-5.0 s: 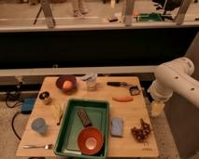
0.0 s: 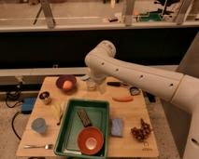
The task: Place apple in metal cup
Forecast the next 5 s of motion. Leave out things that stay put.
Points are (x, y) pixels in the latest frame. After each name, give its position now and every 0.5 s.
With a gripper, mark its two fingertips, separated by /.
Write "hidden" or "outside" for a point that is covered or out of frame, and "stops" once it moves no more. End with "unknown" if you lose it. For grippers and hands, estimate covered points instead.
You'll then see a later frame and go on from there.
robot's right gripper: (101, 93)/(88, 77) (96, 91)/(81, 76) (92, 89)/(77, 75) (87, 87)/(71, 74) (83, 85)/(66, 74) (82, 84)/(65, 73) (81, 83)/(64, 72) (80, 83)/(63, 72) (78, 83)/(61, 73) (77, 83)/(60, 74) (76, 85)/(58, 75)

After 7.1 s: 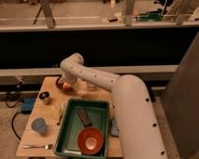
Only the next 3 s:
robot's right gripper: (74, 91)/(57, 84) (74, 87)/(56, 80) (72, 84)/(54, 78) (71, 83)/(53, 78) (71, 84)/(53, 79) (71, 84)/(54, 80) (73, 85)/(56, 80)

